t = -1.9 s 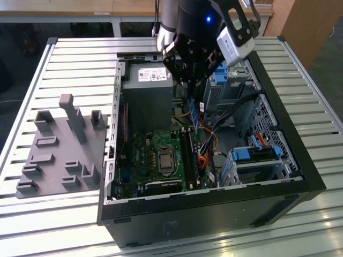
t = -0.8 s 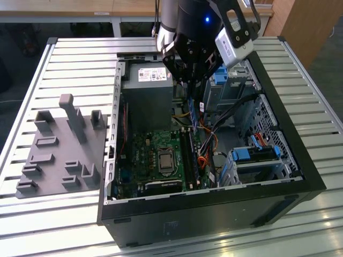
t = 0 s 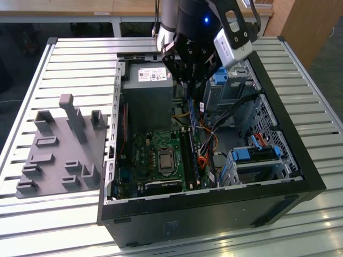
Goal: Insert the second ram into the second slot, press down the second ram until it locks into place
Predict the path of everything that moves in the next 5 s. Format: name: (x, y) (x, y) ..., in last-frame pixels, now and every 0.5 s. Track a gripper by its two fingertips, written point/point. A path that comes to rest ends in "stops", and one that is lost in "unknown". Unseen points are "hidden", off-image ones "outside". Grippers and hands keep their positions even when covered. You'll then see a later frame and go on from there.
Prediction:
blue RAM stick: (190, 100) (190, 101) (189, 103) (189, 105) (189, 105) (189, 106) (189, 107) (189, 108) (188, 110) stops
gripper: (190, 113)/(188, 113) (190, 113)/(188, 113) (189, 114)/(188, 113) (189, 116)/(187, 116) (189, 118)/(187, 118) (188, 118)/(187, 118) (188, 118)/(186, 118) (188, 119)/(186, 119) (188, 120)/(186, 120) stops

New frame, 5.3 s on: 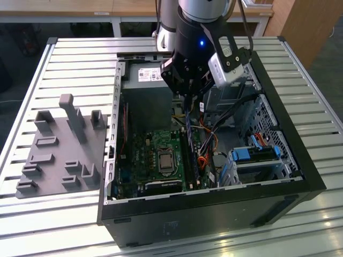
blue RAM stick: (188, 113) (187, 115) (187, 117) (188, 118) (187, 120) (187, 121) (187, 122) (187, 124) (187, 126) (186, 129) (186, 132)
gripper: (186, 123)/(184, 123) (185, 125)/(184, 125) (185, 127)/(183, 127) (185, 128)/(183, 128) (185, 129)/(183, 129) (185, 130)/(183, 130) (185, 131)/(183, 131) (185, 132)/(183, 132) (184, 134)/(183, 134) (184, 136)/(183, 136) (184, 138)/(182, 138)

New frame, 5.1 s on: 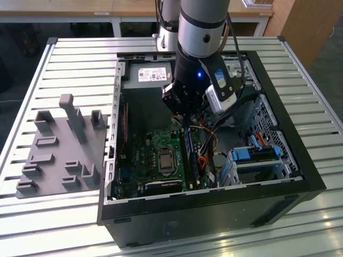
blue RAM stick: (186, 132) (186, 134) (186, 135) (186, 136) (186, 137) (186, 138) (185, 138) (185, 139) stops
gripper: (184, 139)/(182, 139) (184, 140)/(182, 140) (184, 141)/(182, 141) (184, 142)/(182, 142) (183, 142)/(182, 142) (183, 143)/(182, 143) (183, 143)/(182, 143) stops

